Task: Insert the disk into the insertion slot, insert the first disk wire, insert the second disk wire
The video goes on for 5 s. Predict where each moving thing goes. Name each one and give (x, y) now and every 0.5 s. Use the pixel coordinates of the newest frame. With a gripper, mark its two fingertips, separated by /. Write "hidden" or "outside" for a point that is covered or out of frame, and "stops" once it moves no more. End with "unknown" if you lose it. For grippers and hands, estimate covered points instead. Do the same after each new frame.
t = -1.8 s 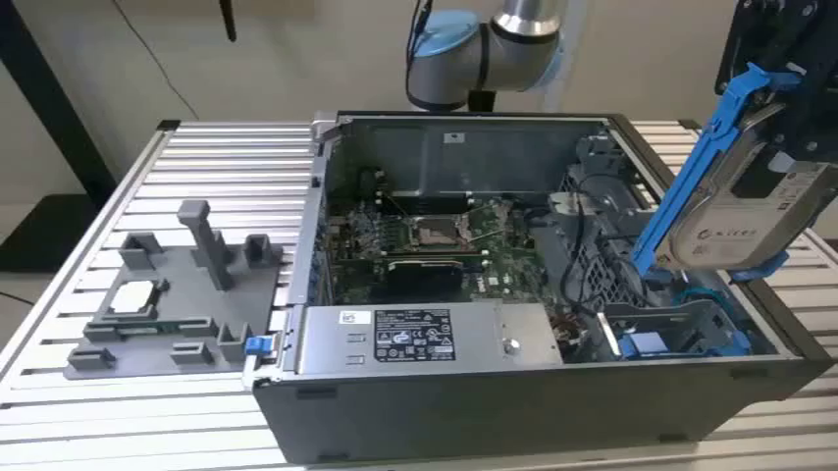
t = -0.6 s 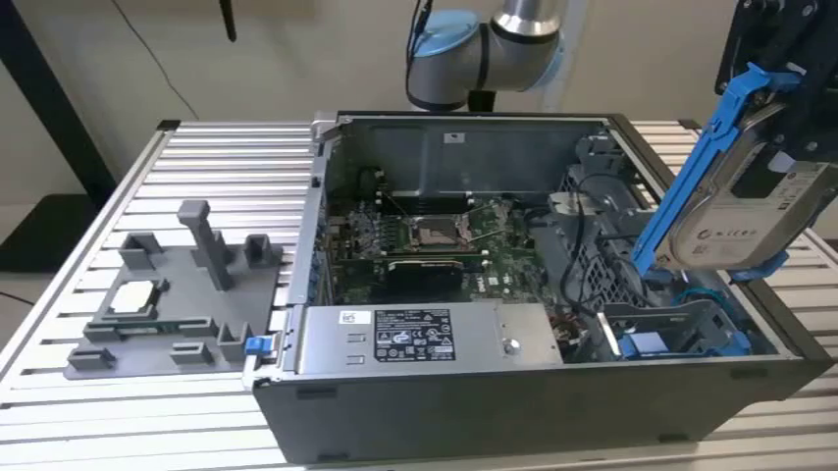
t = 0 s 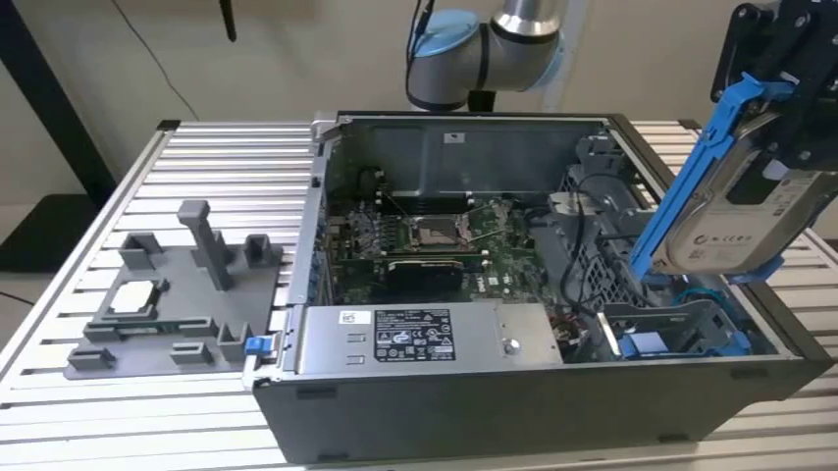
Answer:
hard disk in blue caddy: (752, 190) (746, 198) (741, 205) (737, 212) (734, 216) (731, 220) (727, 224) (725, 227) (723, 230) (721, 234) (718, 237)
gripper: (728, 188)/(728, 188) (723, 197)/(723, 197) (718, 204)/(718, 204) (714, 210)/(714, 210) (710, 214)/(710, 214) (707, 219)/(707, 219) (705, 222)/(705, 222) (704, 223)/(704, 223) (702, 227)/(702, 227) (699, 231)/(699, 231) (696, 235)/(696, 235)

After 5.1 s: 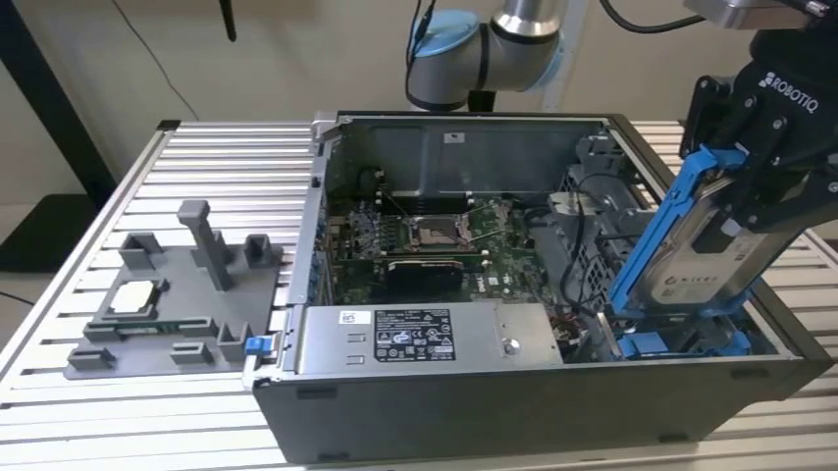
hard disk in blue caddy: (717, 238) (713, 245) (711, 250) (711, 252) (711, 255) (711, 257) (711, 259) stops
gripper: (695, 236)/(695, 236) (691, 242)/(691, 242) (688, 246)/(688, 246) (688, 247)/(688, 247) (691, 250)/(691, 250) (690, 253)/(690, 253) (686, 258)/(686, 258) (687, 258)/(687, 258) (688, 259)/(688, 259) (688, 257)/(688, 257) (693, 264)/(693, 264)

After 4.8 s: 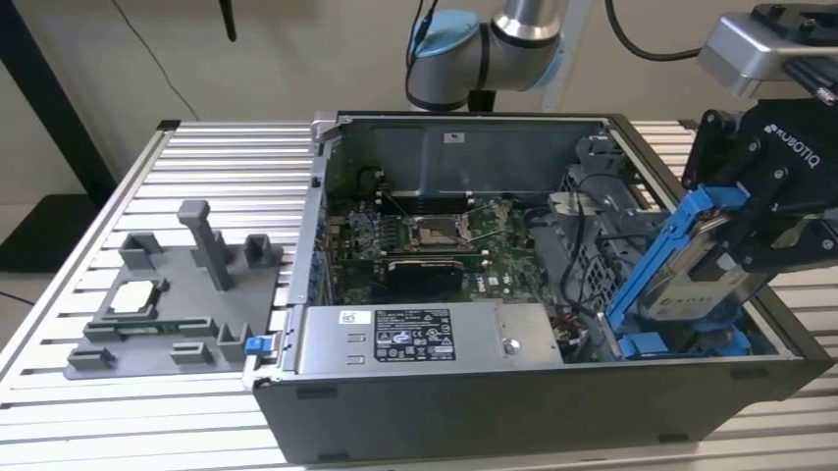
hard disk in blue caddy: (714, 264) (713, 265) (713, 267) (712, 268) (710, 271) (706, 276) (700, 283) (698, 285) (698, 285) (686, 298) (673, 314)
gripper: (691, 261)/(691, 261) (692, 264)/(692, 264) (689, 261)/(689, 261) (691, 264)/(691, 264) (688, 269)/(688, 269) (683, 276)/(683, 276) (678, 283)/(678, 283) stops

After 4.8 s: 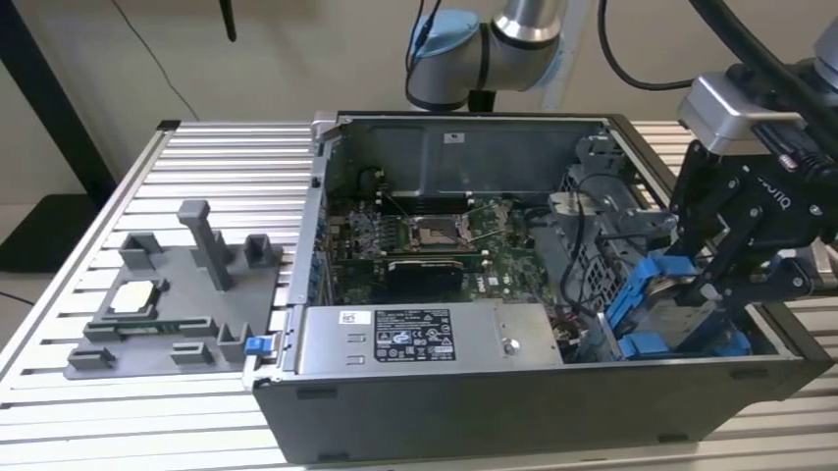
hard disk in blue caddy: (678, 306) (664, 325) (649, 344) stops
gripper: (677, 284)/(677, 284) (680, 280)/(680, 280) (673, 216)/(729, 305) (671, 208)/(725, 295) (662, 197)/(713, 279) (653, 186)/(701, 263) (650, 181)/(696, 257) (650, 181)/(696, 256) (649, 179)/(693, 254) (647, 181)/(690, 256) (640, 188)/(682, 263)

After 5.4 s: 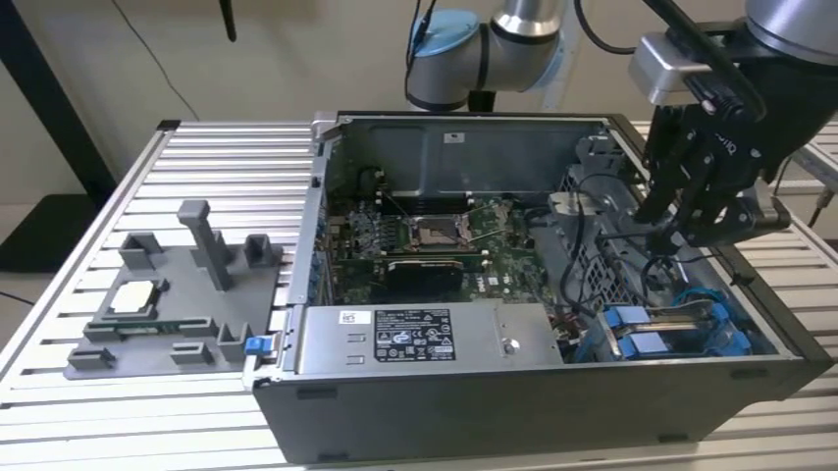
black disk cable: (610, 237) (610, 237) (611, 237) (611, 237) (614, 238) (617, 239) (619, 239) (625, 239) (630, 238) (636, 237) (640, 237)
gripper: (644, 207)/(671, 255) (653, 236)/(653, 236) (654, 237)/(654, 237) (656, 240)/(656, 240) (658, 243)/(658, 243) (661, 247)/(661, 247) (669, 252)/(669, 252) (678, 258)/(678, 258) (686, 262)/(686, 262) (693, 267)/(693, 267) (699, 271)/(699, 271)

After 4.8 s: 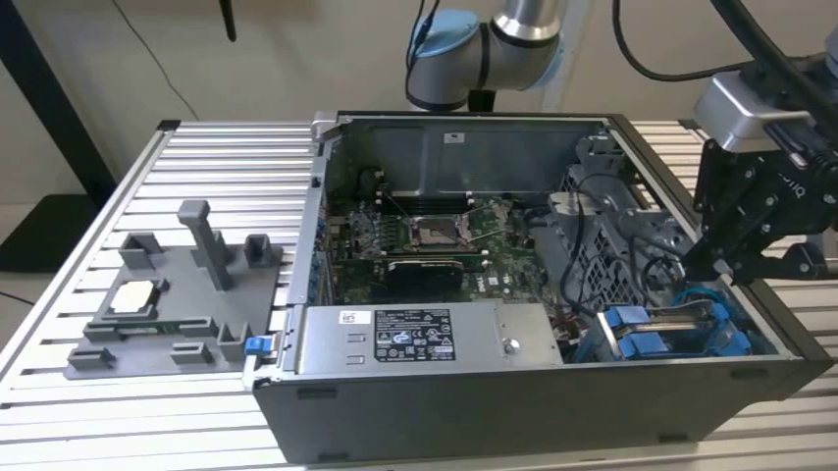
gripper: (697, 269)/(697, 269) (702, 274)/(702, 274) (704, 277)/(704, 277) (705, 280)/(705, 280) (705, 280)/(705, 280) (703, 283)/(703, 283) (700, 286)/(700, 286) stops

